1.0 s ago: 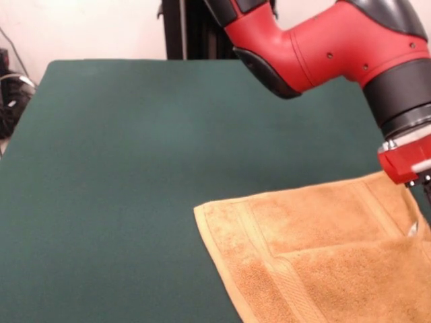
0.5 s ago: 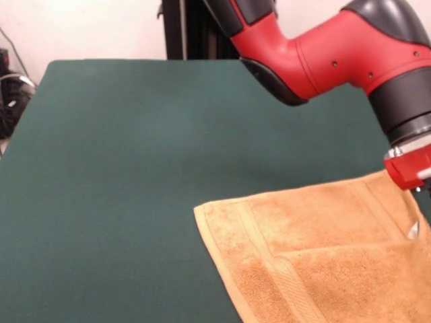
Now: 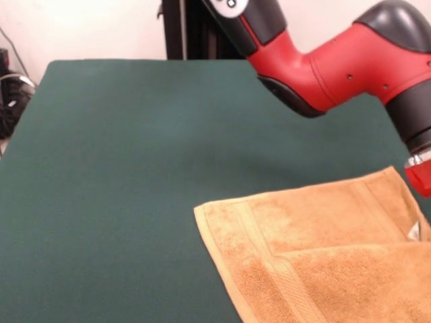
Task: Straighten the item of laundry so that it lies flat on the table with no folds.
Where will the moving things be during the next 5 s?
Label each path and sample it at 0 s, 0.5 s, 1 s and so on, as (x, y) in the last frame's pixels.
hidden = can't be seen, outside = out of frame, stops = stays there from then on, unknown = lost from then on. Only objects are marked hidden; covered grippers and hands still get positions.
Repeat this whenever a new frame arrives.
orange towel: (340, 262) (348, 263) (354, 264) stops

